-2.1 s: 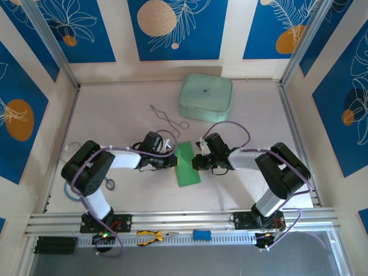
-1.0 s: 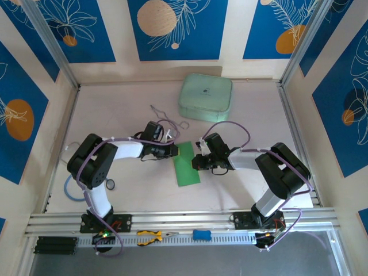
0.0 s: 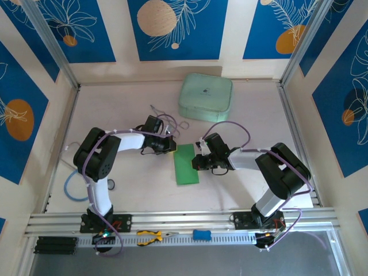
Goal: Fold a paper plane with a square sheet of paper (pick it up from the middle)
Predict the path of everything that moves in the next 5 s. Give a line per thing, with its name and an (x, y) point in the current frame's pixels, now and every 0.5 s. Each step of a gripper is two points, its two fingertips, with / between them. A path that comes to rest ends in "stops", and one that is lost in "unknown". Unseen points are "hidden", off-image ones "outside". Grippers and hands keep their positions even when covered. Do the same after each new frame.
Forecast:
robot's left gripper: (175, 149)/(176, 149) (172, 145)/(173, 145) (168, 143)/(168, 143) (176, 151)/(176, 151) (180, 156)/(180, 156) (177, 155)/(178, 155) (174, 149)/(174, 149) (169, 147)/(170, 146) (171, 154)/(172, 153) (180, 148)/(181, 147) (180, 151)/(181, 151)
robot's right gripper: (193, 165)/(193, 165) (193, 165)/(193, 165) (193, 166)/(194, 166) (194, 169)/(195, 169) (194, 169)/(195, 169) (195, 169)/(195, 169) (195, 169)/(195, 169) (194, 166)/(194, 166) (195, 155)/(199, 155) (207, 170)/(212, 173) (200, 178)/(206, 181)

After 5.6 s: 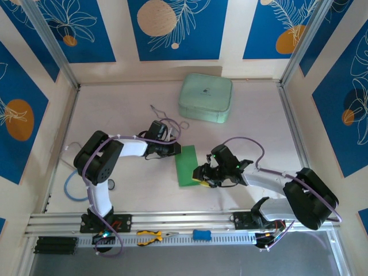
robot's left gripper: (180, 152)/(181, 152) (181, 152)/(182, 152) (180, 152)/(184, 151) (175, 146)/(182, 145) (178, 161)/(184, 163) (186, 173)/(195, 184) (188, 174)/(196, 187) (192, 173)/(197, 181) (194, 177)/(195, 178) (192, 173)/(193, 174) (193, 173)/(193, 174)
robot's right gripper: (193, 177)/(201, 181) (192, 170)/(197, 174) (192, 167)/(195, 169) (195, 165)/(196, 166) (194, 162)/(196, 163) (195, 163)/(196, 164) (195, 163)/(196, 164) (195, 163)/(196, 164) (195, 162)/(197, 164) (206, 156)/(210, 159) (200, 171)/(201, 171)

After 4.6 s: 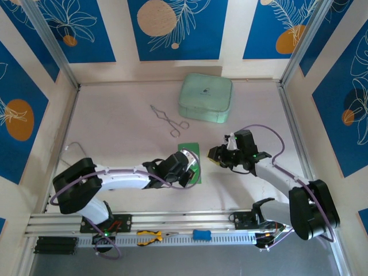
robot's left gripper: (192, 173)/(193, 173) (193, 173)/(193, 174) (192, 174)/(194, 175) (192, 174)/(192, 174) (192, 173)/(192, 173) (192, 173)/(192, 173) (192, 173)/(192, 173) (187, 172)/(187, 172) (185, 170)/(185, 170) (183, 168)/(184, 168) (182, 168)/(183, 168)
robot's right gripper: (207, 156)/(211, 159) (199, 173)/(200, 173) (198, 171)/(198, 172) (200, 171)/(200, 172) (202, 175)/(202, 175) stops

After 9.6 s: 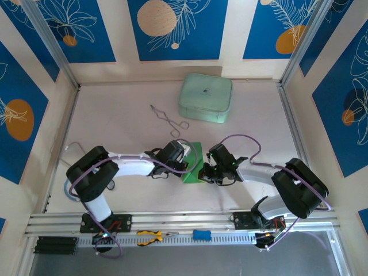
robot's right gripper: (200, 178)/(200, 178) (198, 167)/(198, 167) (193, 167)/(194, 167) (192, 166)/(192, 166) (196, 170)/(196, 170) (197, 162)/(198, 162) (200, 164)/(200, 164) (204, 162)/(204, 162) (205, 157)/(205, 157) (206, 159)/(207, 160) (196, 164)/(196, 164)

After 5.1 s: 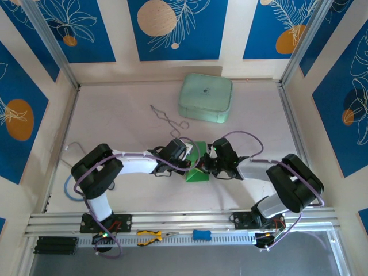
robot's left gripper: (188, 167)/(188, 167) (187, 167)/(188, 167) (187, 167)/(188, 167) (187, 167)/(188, 167) (184, 166)/(188, 167) (189, 165)/(190, 165) (195, 175)/(195, 175) (194, 178)/(194, 178) (191, 180)/(191, 180) (191, 178)/(191, 178) (192, 177)/(192, 177)

